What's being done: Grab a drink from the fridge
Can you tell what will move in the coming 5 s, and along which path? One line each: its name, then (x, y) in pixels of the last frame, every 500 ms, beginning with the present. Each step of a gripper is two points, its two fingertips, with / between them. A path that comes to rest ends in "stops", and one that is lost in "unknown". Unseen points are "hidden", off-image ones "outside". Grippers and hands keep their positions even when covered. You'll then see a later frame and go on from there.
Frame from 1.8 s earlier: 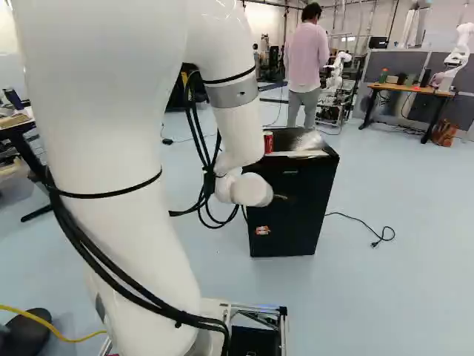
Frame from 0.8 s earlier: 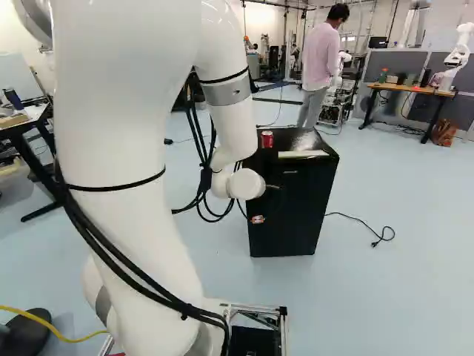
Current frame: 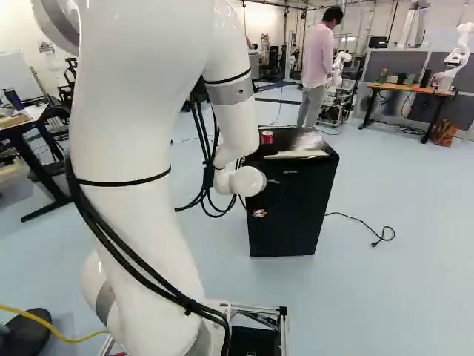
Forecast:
black robot gripper: (244, 151)/(275, 151) (246, 150)/(276, 150) (247, 149)/(276, 149) (248, 148)/(278, 148) (250, 148)/(279, 148) (250, 148)/(279, 148) (249, 152)/(280, 152) (248, 157)/(280, 157) (250, 154)/(281, 154) (252, 150)/(281, 150) (253, 146)/(282, 146)

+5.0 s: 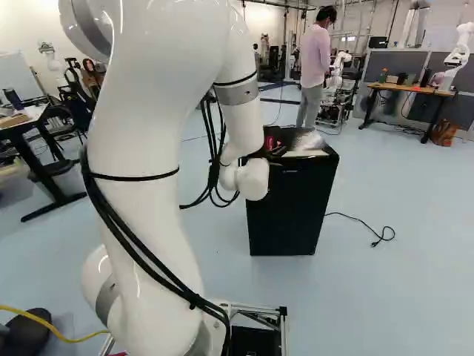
red soda can: (267, 140) (267, 140) (267, 140) (267, 139) (267, 137) (265, 134) (263, 131) (257, 131) (246, 136) (233, 150) (223, 164)
black robot gripper: (253, 146)/(282, 146) (255, 143)/(282, 144) (257, 140)/(281, 141) (258, 138)/(279, 139) (260, 137)/(275, 138) (258, 134)/(273, 135) (256, 132)/(271, 132) (250, 131)/(266, 132) (238, 136)/(254, 137) (225, 149)/(242, 151) (215, 162)/(233, 164)

